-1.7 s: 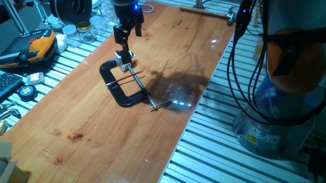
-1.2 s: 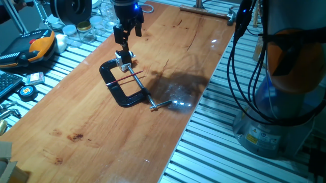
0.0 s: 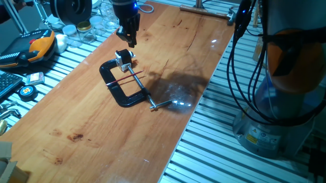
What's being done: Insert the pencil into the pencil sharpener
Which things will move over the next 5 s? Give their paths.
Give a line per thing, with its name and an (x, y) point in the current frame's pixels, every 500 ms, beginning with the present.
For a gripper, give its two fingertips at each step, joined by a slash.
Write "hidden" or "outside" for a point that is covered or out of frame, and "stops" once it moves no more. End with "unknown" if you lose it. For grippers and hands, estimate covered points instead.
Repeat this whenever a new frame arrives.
gripper: (131, 46)/(134, 43) (132, 45)/(132, 45) (132, 46)/(132, 46) (131, 51)/(131, 51) (131, 57)/(131, 57) (131, 60)/(131, 60) (129, 62)/(129, 62) (129, 63)/(129, 63) (130, 66)/(130, 66) stops

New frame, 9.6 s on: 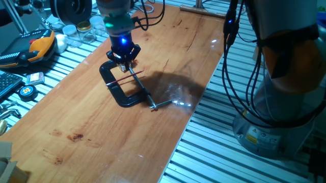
gripper: (126, 68)/(126, 68) (126, 68)/(126, 68) (126, 68)/(126, 68) (124, 68)/(124, 68) (123, 68)/(123, 68) (122, 68)/(122, 68) (121, 69)/(121, 69) (122, 72)/(122, 72) stops

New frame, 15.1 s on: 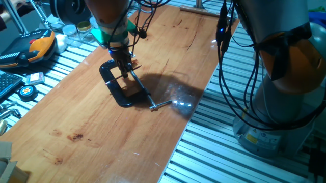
red pencil: (124, 75) (119, 75) (116, 75) (114, 74) (113, 74) (112, 74) (112, 74) (112, 74) (109, 74) (103, 75) (101, 74)
gripper: (124, 75)/(125, 76) (120, 75)/(120, 76) (117, 74)/(118, 75) (115, 74)/(115, 75) (113, 74)/(114, 75) (113, 74)/(114, 75) (113, 74)/(114, 75) (113, 74)/(114, 75) (111, 74)/(111, 75) (105, 75)/(106, 76) (102, 74)/(103, 75)

